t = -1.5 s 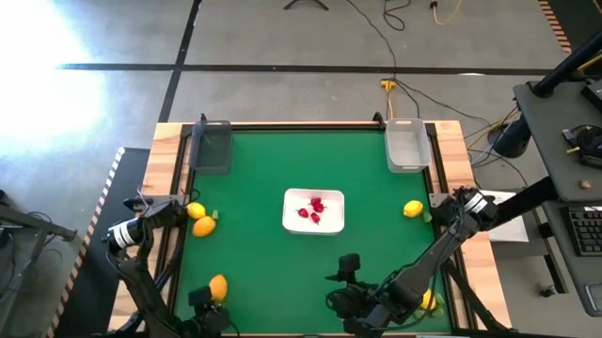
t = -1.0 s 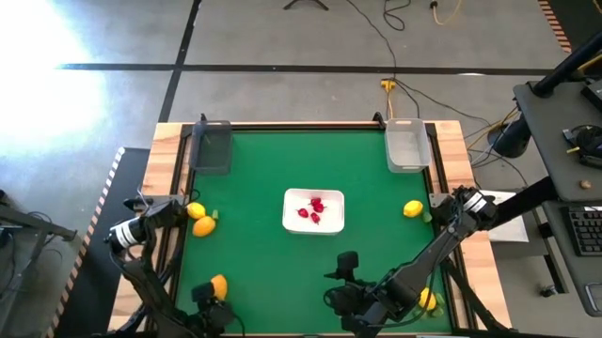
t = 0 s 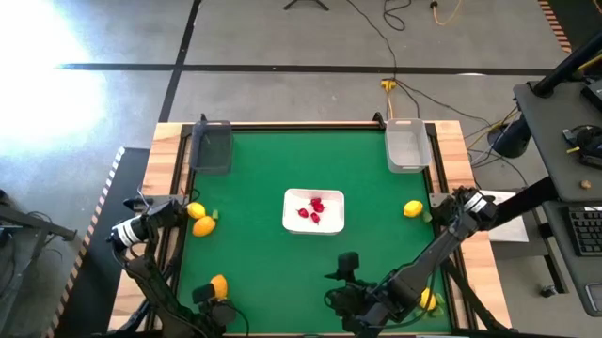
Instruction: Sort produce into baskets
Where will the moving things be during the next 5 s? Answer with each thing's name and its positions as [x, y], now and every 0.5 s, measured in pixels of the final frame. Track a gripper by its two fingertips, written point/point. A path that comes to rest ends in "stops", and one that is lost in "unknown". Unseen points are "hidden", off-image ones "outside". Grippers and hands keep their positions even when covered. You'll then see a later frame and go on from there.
robot's left gripper: [223, 312]/[224, 318] [277, 295]/[278, 299] [319, 231]/[321, 234] [319, 212]/[321, 215] [313, 205]/[318, 215] [283, 243]/[289, 260] [218, 282]/[233, 298] [204, 286]/[222, 298] [207, 288]/[225, 297] [207, 279]/[226, 286] [214, 276]/[232, 283]
robot's right gripper: [327, 294]/[326, 278] [337, 309]/[336, 293] [354, 326]/[351, 310] [358, 323]/[355, 307] [357, 317]/[355, 301] [352, 309]/[352, 292] [338, 295]/[339, 279] [338, 302]/[340, 286] [343, 311]/[343, 295] stops

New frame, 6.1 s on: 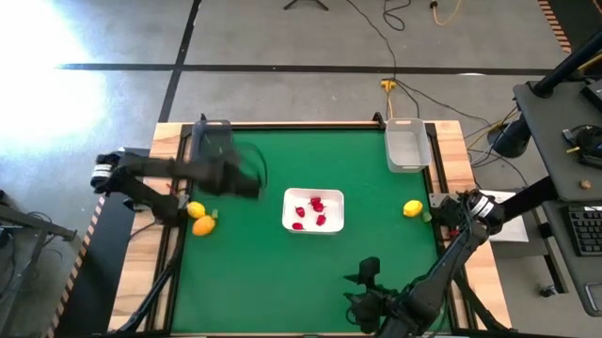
orange mango: [204, 226] [204, 226] [204, 226] [204, 226] [204, 226] [204, 226] [204, 226] hidden hidden [206, 236] [214, 238]
robot's left gripper: [221, 166]/[236, 173] [206, 135]/[220, 138] [209, 137]/[223, 140] [207, 136]/[222, 141] [206, 124]/[224, 130] [233, 180]/[245, 193] [213, 222]/[227, 235] [203, 224]/[216, 239] [201, 222]/[213, 237] [205, 227]/[217, 241] [215, 232]/[222, 243]
robot's right gripper: [345, 292]/[344, 277] [344, 254]/[345, 241] [347, 242]/[349, 229] [351, 236]/[353, 222] [351, 235]/[354, 222] [341, 236]/[343, 223] [322, 237]/[322, 223] stops

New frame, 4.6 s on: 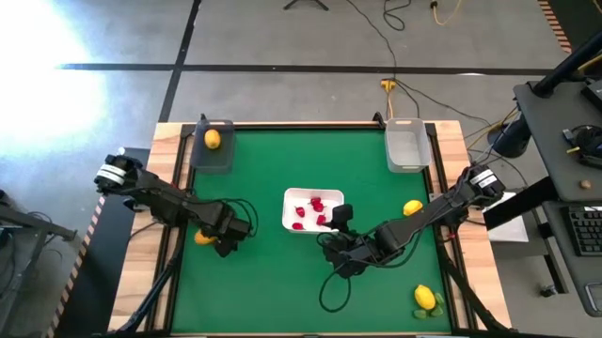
orange mango: [206, 236] [217, 238] hidden hidden hidden hidden hidden [223, 146] stops
robot's left gripper: [205, 228]/[216, 242] [220, 231]/[227, 242] [230, 156]/[241, 165] [219, 135]/[232, 136] [214, 132]/[228, 131] [216, 130]/[232, 129] [250, 169]/[264, 179] [217, 221]/[228, 234] [205, 206]/[212, 221] [201, 204]/[200, 220] [195, 208]/[193, 224]
robot's right gripper: [323, 237]/[323, 224] [324, 237]/[324, 224] [324, 235]/[324, 221] [338, 239]/[338, 226] [342, 237]/[342, 225] [342, 238]/[342, 225] [336, 237]/[336, 224] [330, 240]/[331, 226] [331, 250]/[331, 236] [336, 254]/[336, 240] [342, 251]/[342, 237]

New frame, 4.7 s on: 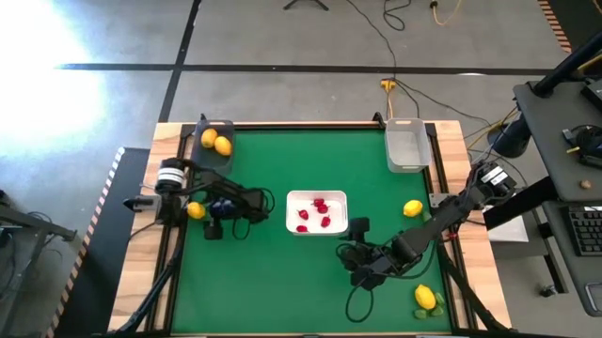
yellow lemon: [196, 210] [196, 213] hidden hidden hidden hidden hidden hidden hidden hidden [207, 160]
robot's left gripper: [200, 205]/[198, 222] [191, 206]/[189, 222] [193, 209]/[192, 221] [217, 207]/[218, 218] [233, 149]/[242, 157] [218, 137]/[228, 141] [214, 139]/[224, 143] [213, 137]/[223, 140] [206, 152]/[216, 155] [202, 148]/[215, 153] [197, 146]/[214, 152]

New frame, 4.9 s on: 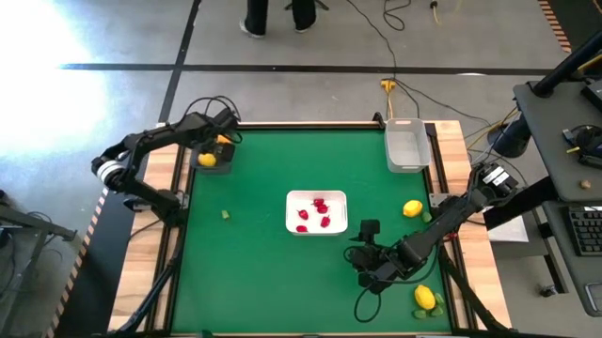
yellow lemon: [413, 208] [413, 208] [413, 208] hidden hidden [413, 208] [407, 207] hidden [304, 171] [281, 170] [275, 171]
white plastic basket: [317, 212] [317, 212] [317, 212] [317, 212] [317, 212] [317, 212] [317, 212] [317, 212] [317, 212] [317, 210] [324, 202]
small red pepper: [302, 228] [302, 228] [302, 228] [302, 228] [302, 228] [302, 228] [302, 228] [302, 228] [302, 228] [303, 226] [314, 214]
small red pepper: [325, 222] [325, 222] [325, 222] [325, 222] [325, 222] [325, 222] [325, 222] [325, 222] [325, 221] [326, 216] [333, 192]
small red pepper: [323, 208] [323, 208] [323, 208] [323, 208] [323, 208] [323, 208] [323, 208] [323, 208] [322, 208] [321, 204] [324, 192]
robot's left gripper: [198, 146]/[214, 152] [219, 150]/[235, 156] [263, 210]/[269, 231] [281, 235]/[289, 258] [288, 238]/[297, 260] [291, 225]/[301, 247] [287, 220]/[299, 241] [273, 215]/[283, 234] [257, 207]/[266, 219] [257, 212]/[263, 220] [255, 199]/[264, 208]
robot's right gripper: [349, 254]/[349, 240] [356, 247]/[357, 233] [374, 231]/[376, 217] [394, 213]/[403, 195] [413, 217]/[415, 198] [414, 220]/[412, 202] [414, 217]/[413, 203] [369, 199]/[369, 184] [299, 175]/[303, 163] [278, 178]/[283, 165] [281, 181]/[285, 163]

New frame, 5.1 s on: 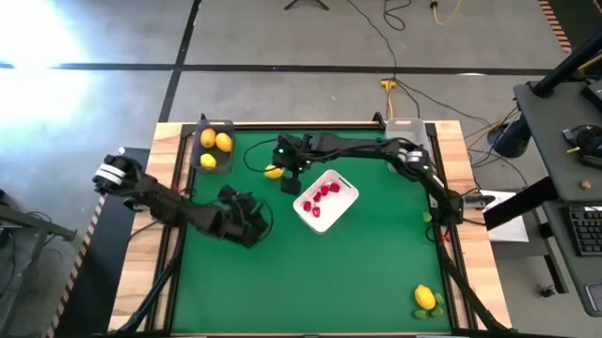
yellow lemon: [274, 171] [273, 174] [271, 173] [268, 171] [230, 189] [202, 210] [192, 230] [191, 232] [190, 234] [200, 235] hidden
robot's left gripper: [254, 193]/[263, 202] [271, 161]/[276, 174] [272, 166]/[271, 179] [269, 169]/[269, 182] [266, 167]/[266, 184] [244, 182]/[249, 198] [213, 209]/[217, 226] [204, 222]/[202, 241] [194, 227]/[188, 246] [197, 228]/[195, 239] [233, 180]/[236, 193]
robot's right gripper: [283, 182]/[287, 164] [315, 208]/[318, 187] [344, 217]/[351, 198] [345, 214]/[353, 195] [344, 212]/[352, 194] [342, 211]/[350, 192] stops

